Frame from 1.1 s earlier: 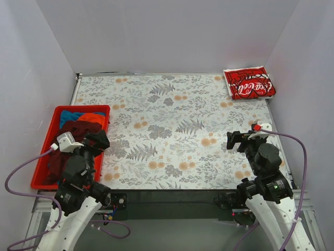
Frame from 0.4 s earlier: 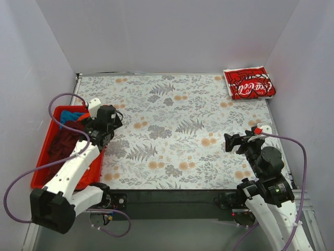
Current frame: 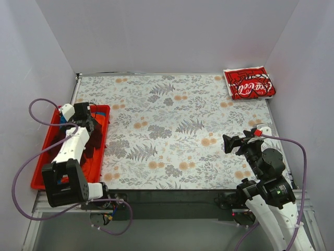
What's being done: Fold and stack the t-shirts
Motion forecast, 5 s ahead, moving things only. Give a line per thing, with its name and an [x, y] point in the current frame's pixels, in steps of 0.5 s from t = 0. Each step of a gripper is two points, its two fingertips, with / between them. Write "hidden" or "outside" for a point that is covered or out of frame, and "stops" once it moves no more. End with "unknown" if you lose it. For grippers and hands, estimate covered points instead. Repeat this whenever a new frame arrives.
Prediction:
maroon t-shirt: [76, 144] [76, 143] [93, 137] [169, 123] [208, 124] [195, 137] [198, 136] [197, 135] [194, 138] [195, 148] [193, 152]
robot's left gripper: [76, 138]/[88, 126] [82, 133]/[84, 131] [107, 105]/[109, 105] [211, 79]/[213, 79] [200, 85]/[201, 86] [154, 117]/[156, 117] [141, 126]/[143, 126] [139, 130]/[141, 130] [133, 135]/[135, 136] [134, 142]/[140, 143] [133, 121]/[146, 119]
robot's right gripper: [224, 134]/[242, 130] [222, 135]/[240, 130] [222, 135]/[240, 130] [228, 133]/[247, 130] [233, 134]/[253, 131] [213, 136]/[229, 131] [203, 151]/[214, 149] [203, 144]/[215, 142] [204, 138]/[215, 136] [206, 164]/[218, 163] [207, 153]/[220, 152]

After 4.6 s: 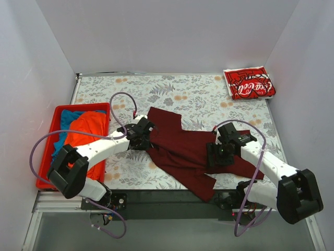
maroon t-shirt: [196, 153] [191, 152] [190, 152] [190, 152] [190, 152] [191, 153] [191, 151] [189, 150] stops
robot's left gripper: [132, 146]/[143, 146] [134, 116]/[147, 115] [144, 108]/[153, 108] [147, 109]/[155, 109] [150, 109]/[153, 109] [150, 111]/[151, 110] [133, 108]/[134, 108] [127, 112]/[128, 112] stops
robot's right gripper: [207, 167]/[219, 166] [207, 153]/[219, 153] [207, 155]/[219, 153] [206, 155]/[218, 153] [206, 155]/[219, 153] [208, 153]/[221, 151] [224, 133]/[237, 135] [231, 127]/[240, 128] [231, 122]/[239, 123] [230, 121]/[236, 121] [229, 118]/[234, 117]

